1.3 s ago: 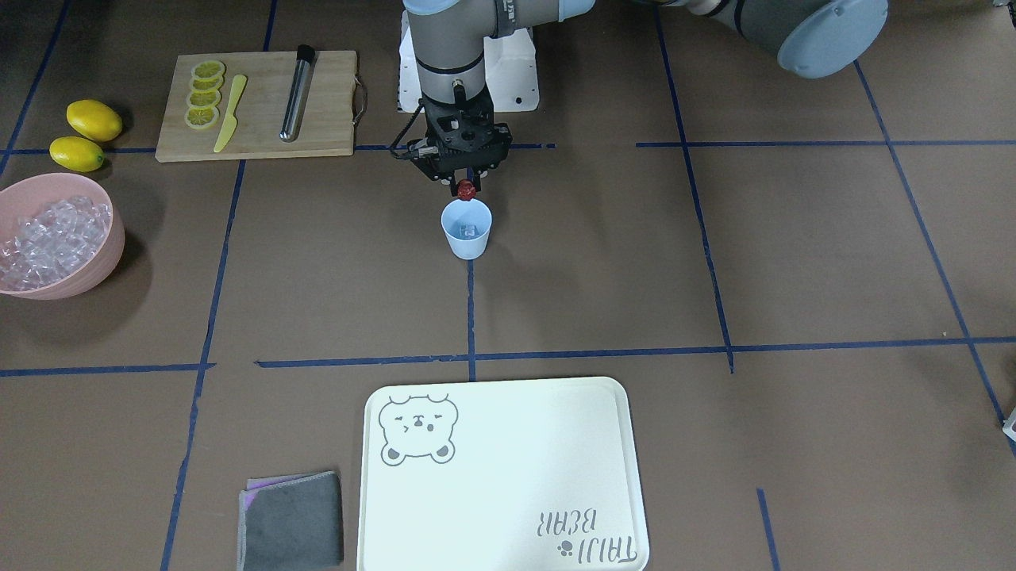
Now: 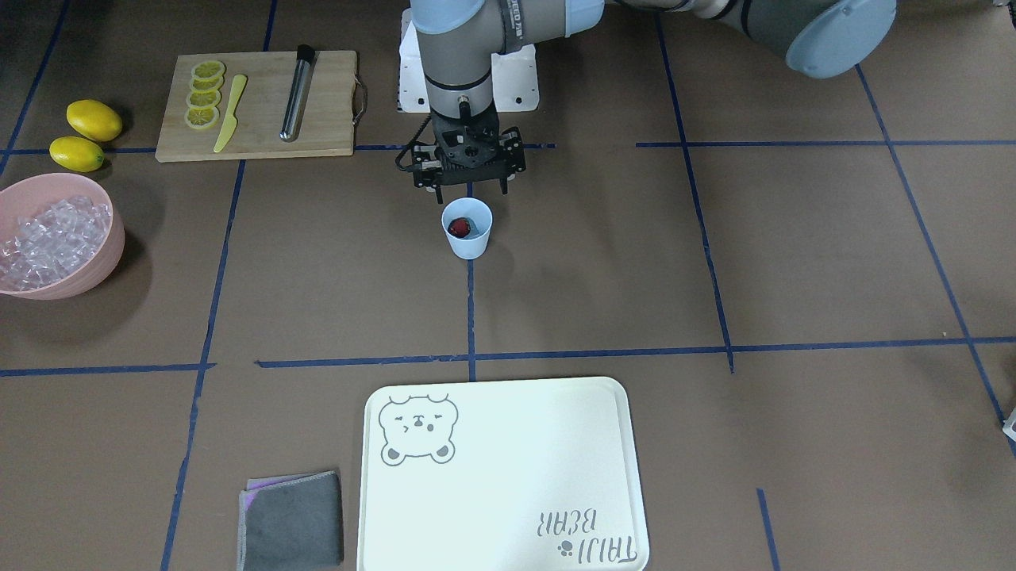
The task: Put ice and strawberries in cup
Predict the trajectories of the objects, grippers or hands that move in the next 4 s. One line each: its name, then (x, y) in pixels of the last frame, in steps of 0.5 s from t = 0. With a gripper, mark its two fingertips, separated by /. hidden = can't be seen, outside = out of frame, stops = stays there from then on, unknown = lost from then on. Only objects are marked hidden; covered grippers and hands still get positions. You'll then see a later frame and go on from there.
robot's left gripper: (510, 191)/(453, 199) (625, 198)/(565, 193) (803, 211)/(738, 195) (964, 197)/(898, 177) outside/(986, 165) outside/(1008, 146) outside/(1013, 142) outside outside

